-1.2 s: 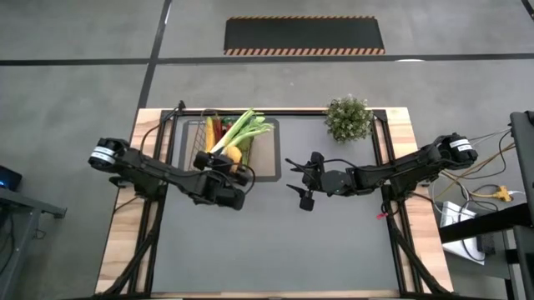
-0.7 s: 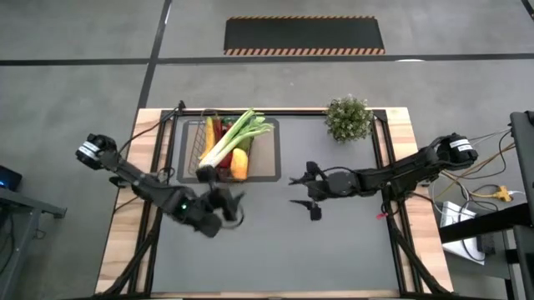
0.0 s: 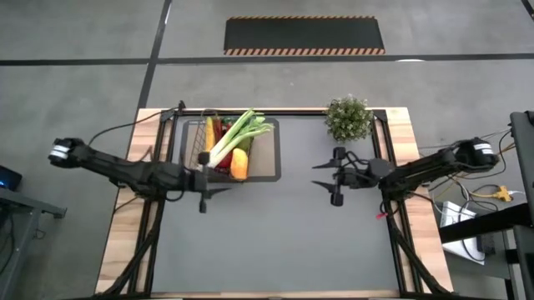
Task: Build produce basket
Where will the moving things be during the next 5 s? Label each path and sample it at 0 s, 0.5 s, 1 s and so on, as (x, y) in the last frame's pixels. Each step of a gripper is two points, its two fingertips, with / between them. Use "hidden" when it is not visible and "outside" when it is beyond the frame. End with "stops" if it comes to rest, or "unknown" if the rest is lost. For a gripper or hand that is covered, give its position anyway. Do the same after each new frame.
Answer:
robot's left gripper: (233, 180)/(233, 188) (210, 174)/(210, 174) (209, 176)/(209, 176) (212, 178)/(212, 178) (214, 180)/(214, 180) (215, 181)/(215, 181) stops
robot's right gripper: (309, 181)/(310, 169) (330, 157)/(333, 147) (338, 165)/(339, 157) (339, 160)/(340, 156) stops

